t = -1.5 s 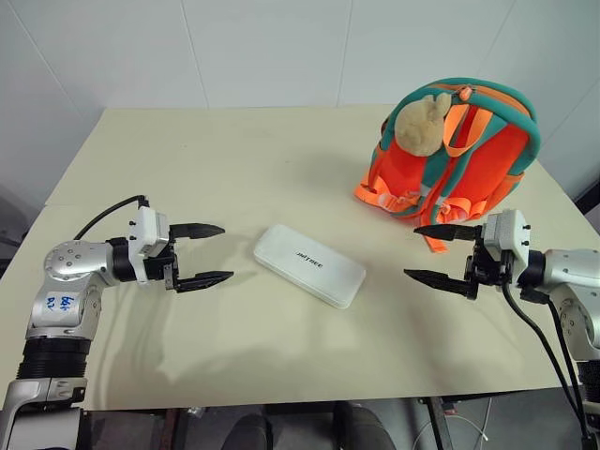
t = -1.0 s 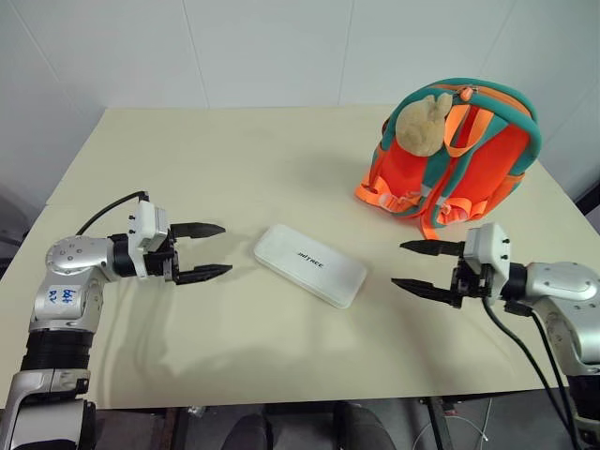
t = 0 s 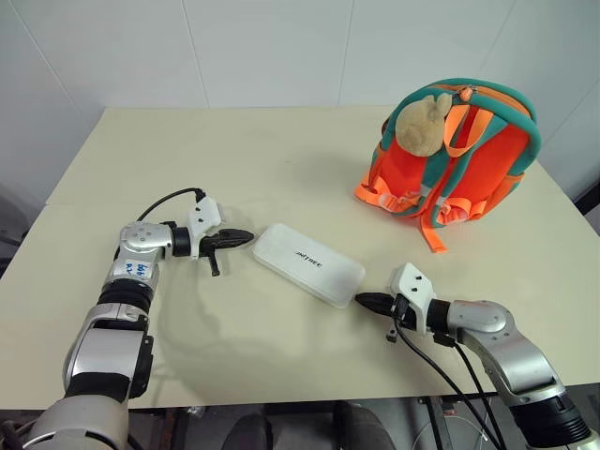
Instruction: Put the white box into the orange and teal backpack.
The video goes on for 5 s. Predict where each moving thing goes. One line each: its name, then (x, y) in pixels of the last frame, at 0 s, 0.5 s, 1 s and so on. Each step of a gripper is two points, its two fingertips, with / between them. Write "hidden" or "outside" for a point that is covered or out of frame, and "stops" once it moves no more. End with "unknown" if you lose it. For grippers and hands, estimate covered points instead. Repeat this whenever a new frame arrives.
white box: (309, 266) (313, 270) (317, 273) (320, 275) (320, 275) (320, 275) (320, 275) (320, 275) (312, 273) (305, 273) (299, 283)
left gripper: (253, 234)/(253, 237) (257, 248)/(257, 251) (260, 262)/(260, 265) (261, 270)/(261, 273) (248, 269)/(250, 276) (230, 259)/(239, 283) (245, 262)/(256, 280) (260, 265)/(272, 277) (272, 267)/(283, 274) (279, 274)/(289, 278) (276, 285)/(284, 289)
right gripper: (355, 296)/(355, 299) (364, 290)/(364, 293) (372, 284)/(372, 287) (378, 282)/(378, 284) (389, 283)/(386, 291) (411, 267)/(402, 295) (397, 268)/(386, 292) (382, 270)/(370, 289) (368, 271)/(356, 290) (361, 274)/(352, 296) (371, 276)/(363, 299)

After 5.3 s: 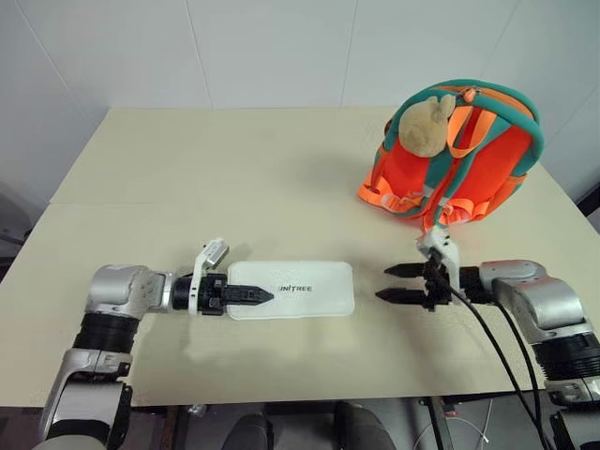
white box: (291, 290) (279, 278) (272, 277) (266, 281) (259, 285) (251, 280) (219, 257) (201, 246) (176, 183) (198, 160) (223, 183)
orange and teal backpack: (452, 154) (443, 150) (437, 150) (433, 151) (429, 150) (430, 147) (387, 174) (363, 214) (361, 236) (360, 240) (360, 241)
tan plush zipper charm: (421, 127) (412, 123) (397, 114) (386, 111) (381, 112) (384, 103) (341, 120) (331, 170) (337, 212) (335, 226) (334, 227)
left gripper: (267, 292)/(275, 296) (257, 285)/(264, 289) (250, 286)/(257, 289) (246, 291)/(252, 294) (240, 293)/(246, 296) (233, 289)/(239, 292) (203, 268)/(208, 269) (186, 260)/(190, 261) (162, 214)/(165, 215) (178, 197)/(183, 198) (204, 208)/(207, 214)
right gripper: (383, 271)/(375, 294) (444, 190)/(421, 207) (449, 156)/(424, 168) (429, 157)/(410, 166) (405, 161)/(391, 165) (390, 155)/(383, 157) (367, 189)/(359, 192) (373, 244)/(366, 248) (376, 277)/(370, 283) (366, 284)/(361, 289) (363, 287)/(357, 293)

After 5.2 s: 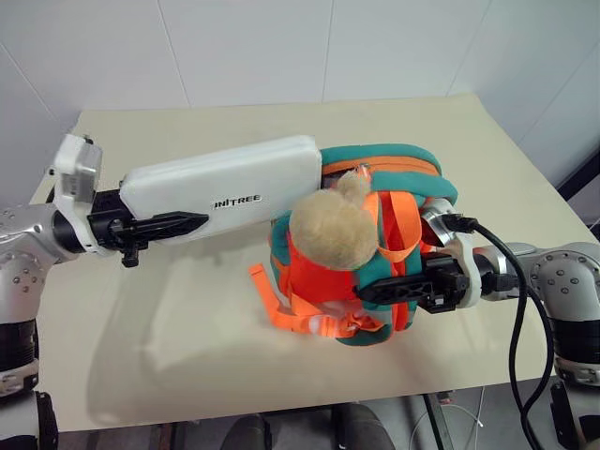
white box: (223, 190) (251, 203) (323, 220) hidden hidden hidden hidden hidden hidden hidden hidden
tan plush zipper charm: (334, 226) (335, 227) (337, 230) (337, 228) (345, 232) (336, 234) (339, 238) (330, 237) (292, 221) (255, 205) (239, 233)
left gripper: (207, 209)/(209, 217) (227, 214)/(229, 226) (290, 214)/(288, 233) (336, 225)/(326, 245) (301, 192)/(293, 230) (284, 163)/(275, 214) (329, 186)/(313, 251) (328, 202)/(315, 261) (286, 195)/(280, 235) (245, 188)/(245, 208) (231, 221)/(232, 232)
right gripper: (362, 289)/(356, 294) (357, 288)/(352, 293) (353, 288)/(348, 292) (349, 289)/(343, 293) (347, 290)/(341, 294) (346, 288)/(340, 292) (343, 287)/(337, 292) (341, 286)/(335, 291) stops

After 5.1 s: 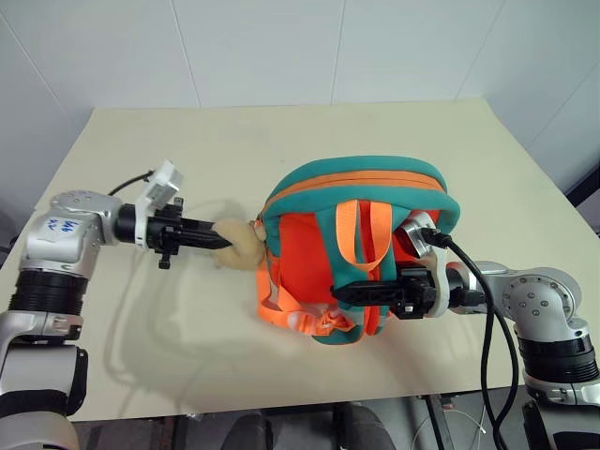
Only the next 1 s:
orange and teal backpack: (354, 244) (361, 243) (367, 235)
tan plush zipper charm: (238, 244) (259, 264) (254, 266)
left gripper: (232, 233)/(232, 244) (256, 255)/(258, 265) (247, 246)/(252, 281)
right gripper: (337, 289)/(332, 293) (336, 288)/(330, 292) (346, 276)/(340, 280)

